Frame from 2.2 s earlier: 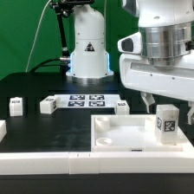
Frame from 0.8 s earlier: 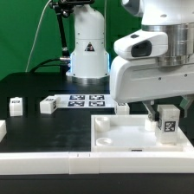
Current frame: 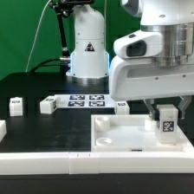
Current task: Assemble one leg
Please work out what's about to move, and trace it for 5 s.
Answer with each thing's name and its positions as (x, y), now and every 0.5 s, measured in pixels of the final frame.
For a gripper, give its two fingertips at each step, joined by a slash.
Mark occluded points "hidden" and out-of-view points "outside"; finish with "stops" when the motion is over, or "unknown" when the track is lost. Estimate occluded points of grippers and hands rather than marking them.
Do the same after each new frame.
gripper: (159, 119)/(175, 117) (158, 117)/(174, 119) (162, 116)/(173, 120) (160, 115)/(176, 123) (154, 115)/(187, 122) (152, 119)/(189, 118) (152, 121)/(185, 116) (161, 120)/(176, 118) (161, 120)/(176, 118) (157, 119)/(174, 120) (157, 117)/(168, 122)

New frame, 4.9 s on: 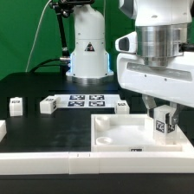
gripper: (157, 118)/(169, 122) (158, 117)/(167, 122) (149, 117)/(177, 125) (149, 119)/(185, 122) (149, 121)/(186, 119) (149, 123)/(181, 118) (157, 122)/(173, 119) (157, 121)/(173, 121) (157, 120)/(172, 122) (160, 119)/(171, 123) (154, 118)/(177, 127)

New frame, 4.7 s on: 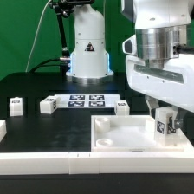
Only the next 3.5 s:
white table leg with tags: (167, 127) (167, 127) (167, 127) (166, 127) (166, 127) (163, 127) (165, 127) (158, 127)
white square tabletop: (136, 135) (136, 135) (136, 135) (136, 135) (136, 135) (134, 135) (135, 135) (129, 133)
gripper: (159, 119)/(172, 124) (151, 119)/(181, 126) (148, 122)/(184, 124) (148, 125)/(184, 121) (148, 126)/(177, 119) (155, 124)/(169, 121) (155, 123)/(171, 122) (152, 122)/(168, 123)

